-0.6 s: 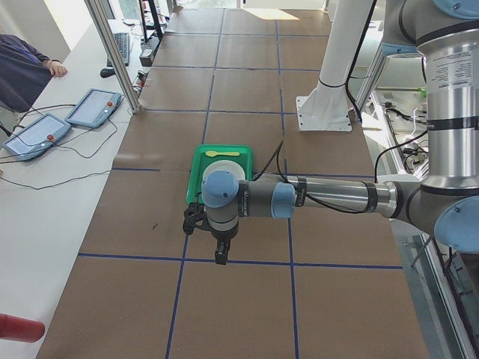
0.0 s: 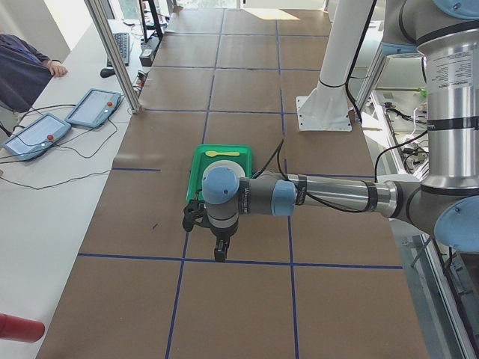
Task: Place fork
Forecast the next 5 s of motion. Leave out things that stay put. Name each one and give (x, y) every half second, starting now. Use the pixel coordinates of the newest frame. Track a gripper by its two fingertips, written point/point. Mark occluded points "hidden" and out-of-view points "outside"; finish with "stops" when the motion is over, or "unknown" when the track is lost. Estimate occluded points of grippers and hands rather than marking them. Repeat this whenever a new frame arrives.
robot gripper: (219, 262)/(220, 258) (215, 236)/(216, 232) (210, 211)/(213, 207) (210, 196)/(213, 192) (214, 192)/(217, 187) (218, 188)/(221, 183) (219, 188)/(222, 183) (220, 187)/(222, 182) stops

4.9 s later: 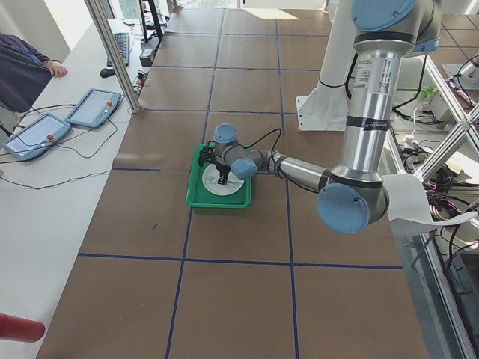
pale green plastic fork: (224, 180) (221, 185) (219, 189) (218, 194) (218, 199) hidden hidden hidden hidden hidden hidden
robot gripper: (222, 184)/(223, 182) (221, 189)/(222, 187) (220, 194)/(220, 191) (219, 199)/(219, 196) (219, 205)/(219, 199) (216, 218)/(216, 212) (212, 236)/(213, 232) (208, 255)/(209, 251) (205, 264)/(206, 260) (203, 262)/(204, 258) (201, 260)/(203, 256)

